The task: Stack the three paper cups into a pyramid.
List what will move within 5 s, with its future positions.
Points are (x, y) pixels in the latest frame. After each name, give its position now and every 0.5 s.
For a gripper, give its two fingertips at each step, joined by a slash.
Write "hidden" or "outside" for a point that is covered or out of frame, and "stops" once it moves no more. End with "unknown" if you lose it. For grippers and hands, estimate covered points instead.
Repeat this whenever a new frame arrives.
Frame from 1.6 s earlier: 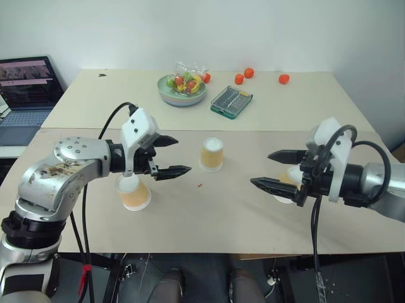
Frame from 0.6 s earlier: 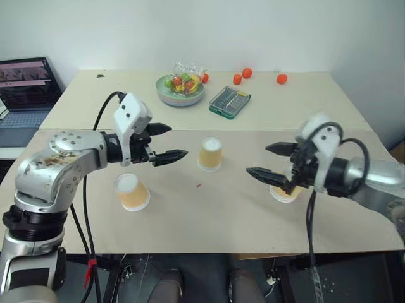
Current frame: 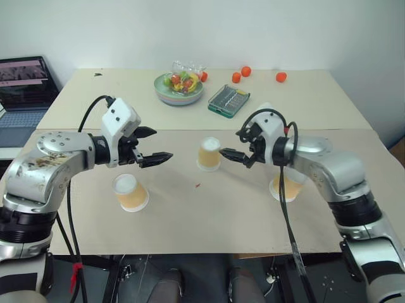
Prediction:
yellow paper cup: (209, 154) (208, 153) (206, 152) (207, 152) (207, 152) (208, 152) (209, 152) (212, 162) (202, 178) (197, 188) (196, 191)
left gripper: (158, 132)/(173, 155) (162, 136)/(178, 159) (165, 140)/(182, 163) (164, 141)/(180, 164) (159, 142)/(176, 164) (154, 141)/(171, 164) (153, 137)/(170, 160) (150, 127)/(167, 151) (155, 126)/(172, 150) (158, 126)/(174, 151) (162, 128)/(177, 153)
right gripper: (235, 133)/(219, 151) (225, 133)/(209, 151) (214, 134)/(198, 151) (209, 132)/(194, 150) (210, 133)/(195, 150) (212, 136)/(197, 151) (214, 139)/(201, 152) (217, 146)/(202, 162) (207, 161)/(192, 178) (201, 168)/(185, 187) (205, 158)/(188, 177)

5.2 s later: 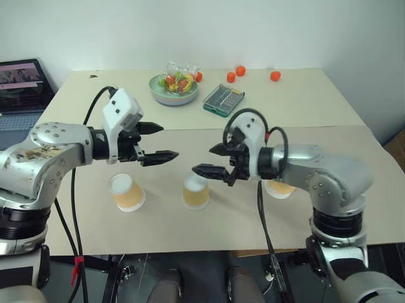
yellow paper cup: (284, 181) (284, 181) (284, 181) (284, 181) (284, 181) (282, 180) (257, 179) (236, 190) (224, 192) (220, 194) (220, 194)
left gripper: (164, 129)/(179, 153) (171, 135)/(182, 162) (176, 138)/(186, 166) (180, 135)/(189, 164) (180, 135)/(190, 162) (179, 134)/(189, 162) (179, 133)/(190, 161) (181, 132)/(191, 160) (180, 131)/(191, 158) (180, 131)/(192, 160) (175, 138)/(185, 166)
right gripper: (209, 150)/(192, 169) (282, 158)/(262, 174) (318, 167)/(297, 181) (304, 170)/(285, 185) (298, 162)/(280, 178) (291, 162)/(276, 175) (262, 159)/(250, 177) (239, 170)/(228, 188) (228, 171)/(217, 190) (222, 172)/(210, 194) (230, 165)/(218, 185)

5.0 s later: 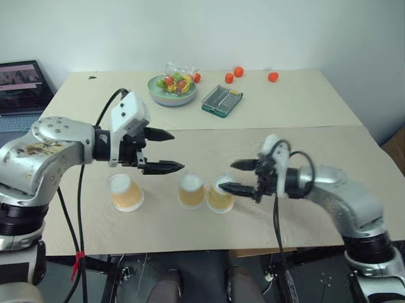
yellow paper cup: (127, 193) (127, 193) (127, 193) (127, 193) (127, 193) (127, 193) (126, 193) (125, 183) (135, 153) (163, 132) (191, 137)
left gripper: (175, 138)/(185, 166) (123, 140)/(137, 164) (91, 160)/(110, 178) (80, 182)/(104, 196) (94, 186)/(116, 202) (107, 183)/(128, 199) (118, 177)/(137, 193) (121, 167)/(138, 179) (132, 135)/(149, 149) (161, 111)/(178, 132) (193, 115)/(207, 139)
right gripper: (230, 165)/(218, 185) (247, 158)/(239, 180) (251, 153)/(244, 175) (246, 151)/(239, 172) (246, 150)/(239, 172) (248, 149)/(241, 171) (251, 149)/(243, 171) (253, 151)/(244, 173) (267, 163)/(258, 186) (274, 172)/(265, 196) (270, 176)/(259, 200)

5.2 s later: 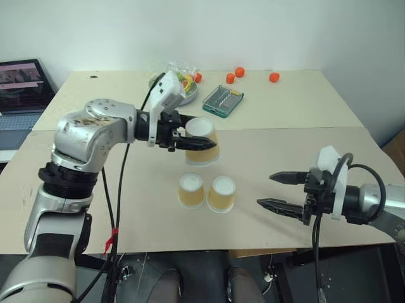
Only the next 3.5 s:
yellow paper cup: (202, 142) (209, 155) (208, 167) (207, 173) stops
left gripper: (205, 120)/(217, 144) (215, 133)/(224, 160) (216, 145)/(222, 173) (217, 150)/(223, 178) (223, 143)/(228, 172) (229, 136)/(233, 166) (197, 133)/(205, 159) (142, 133)/(156, 151)
right gripper: (268, 177)/(256, 201) (271, 175)/(257, 197) (272, 174)/(258, 196) (273, 173)/(258, 195) (273, 172)/(259, 194) (274, 171)/(259, 193) (287, 171)/(271, 192) (308, 172)/(290, 191)

